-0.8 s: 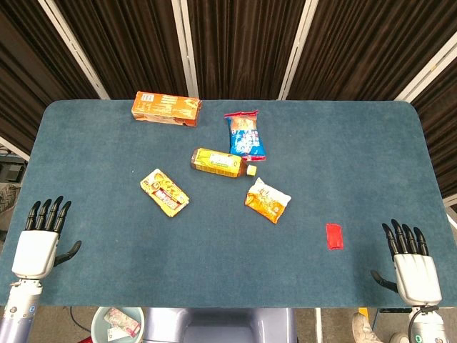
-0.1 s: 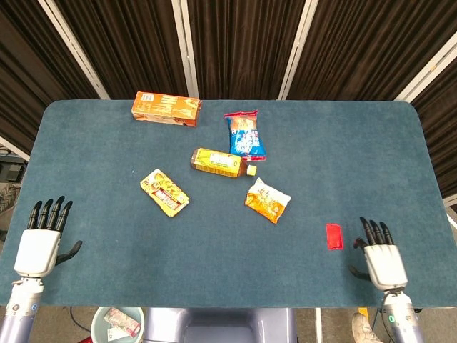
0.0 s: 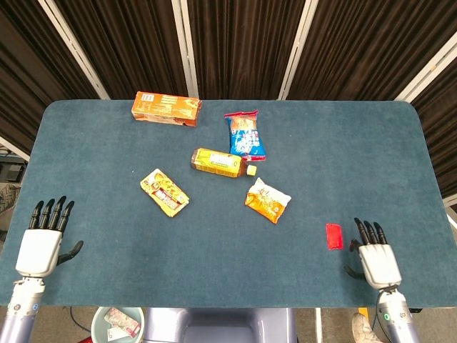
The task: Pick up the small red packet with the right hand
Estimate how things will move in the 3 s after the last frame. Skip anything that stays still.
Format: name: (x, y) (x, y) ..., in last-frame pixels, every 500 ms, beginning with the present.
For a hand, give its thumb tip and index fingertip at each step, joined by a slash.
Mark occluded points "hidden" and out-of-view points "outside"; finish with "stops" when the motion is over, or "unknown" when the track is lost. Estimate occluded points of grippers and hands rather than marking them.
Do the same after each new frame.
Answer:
small red packet: (334, 237) (334, 237) (334, 237) (334, 237) (334, 236) (334, 234) (334, 224)
right robot hand: (345, 267)/(351, 250) (340, 261)/(346, 248) (337, 255)/(341, 246) (335, 250)/(340, 242) (333, 246)/(337, 242) (333, 244)/(338, 241) (333, 222)/(337, 220)

